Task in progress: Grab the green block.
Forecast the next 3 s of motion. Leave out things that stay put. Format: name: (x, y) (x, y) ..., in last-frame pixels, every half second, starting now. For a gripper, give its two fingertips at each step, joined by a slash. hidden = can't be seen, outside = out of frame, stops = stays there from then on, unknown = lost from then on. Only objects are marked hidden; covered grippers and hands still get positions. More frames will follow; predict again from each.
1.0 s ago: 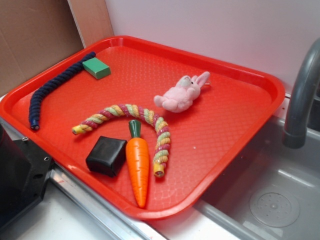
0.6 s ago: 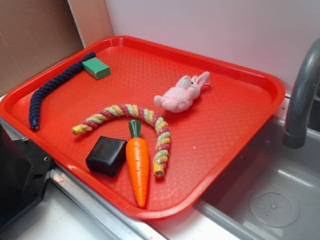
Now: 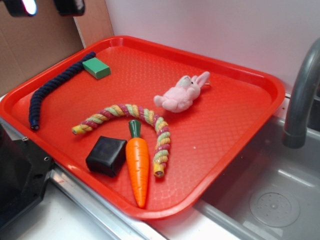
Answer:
green block: (97, 68) (97, 68) (97, 68) (99, 67) (102, 66) (99, 59) (91, 48)
robot's right gripper: (34, 15)/(72, 14) (56, 44)/(92, 41) (55, 45)/(92, 41) (68, 61)/(100, 52) (86, 76)/(115, 67) (95, 74)/(117, 67) (89, 53)/(114, 50)

